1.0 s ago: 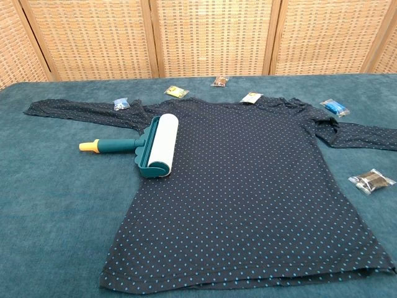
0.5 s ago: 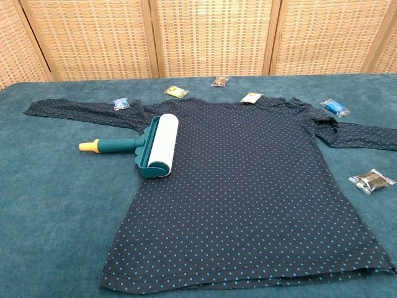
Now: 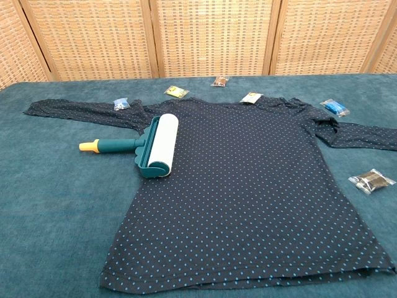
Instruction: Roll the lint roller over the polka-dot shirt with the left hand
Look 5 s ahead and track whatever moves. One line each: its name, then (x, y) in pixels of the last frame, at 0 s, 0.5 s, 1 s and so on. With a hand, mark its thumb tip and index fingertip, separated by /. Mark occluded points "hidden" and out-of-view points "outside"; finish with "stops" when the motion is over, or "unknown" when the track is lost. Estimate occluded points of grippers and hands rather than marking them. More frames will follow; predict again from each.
teal and white lint roller: (145, 147) (145, 147) (145, 147) (145, 147) (145, 147) (145, 147) (146, 137) (143, 135) (146, 138) (152, 146) (177, 151)
five-fingered robot hand: outside (20, 133)/(41, 91) (67, 127)/(80, 102) (97, 141)/(106, 122) (110, 151)/(118, 134) (118, 155)/(125, 139) (120, 144)/(124, 128) (115, 139)/(119, 124) (117, 138)/(122, 124) (123, 145)/(128, 132) (147, 152)/(153, 138)

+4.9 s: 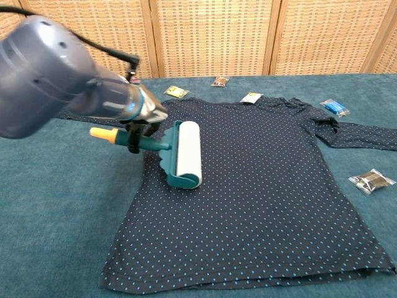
teal and white lint roller: (167, 150) (218, 152) (218, 155) (158, 150) (140, 151) (180, 152) (212, 157) (172, 149) (136, 132) (112, 130) (104, 146)
five-fingered robot hand: (138, 152)/(143, 138) (184, 151)/(190, 137) (184, 158)/(189, 142) (127, 150)/(134, 135) (111, 151)/(117, 136) (150, 153)/(156, 138) (178, 159)/(184, 143) (142, 150)/(147, 135) (107, 135)/(113, 120) (83, 135)/(89, 120) (65, 141)/(95, 106)

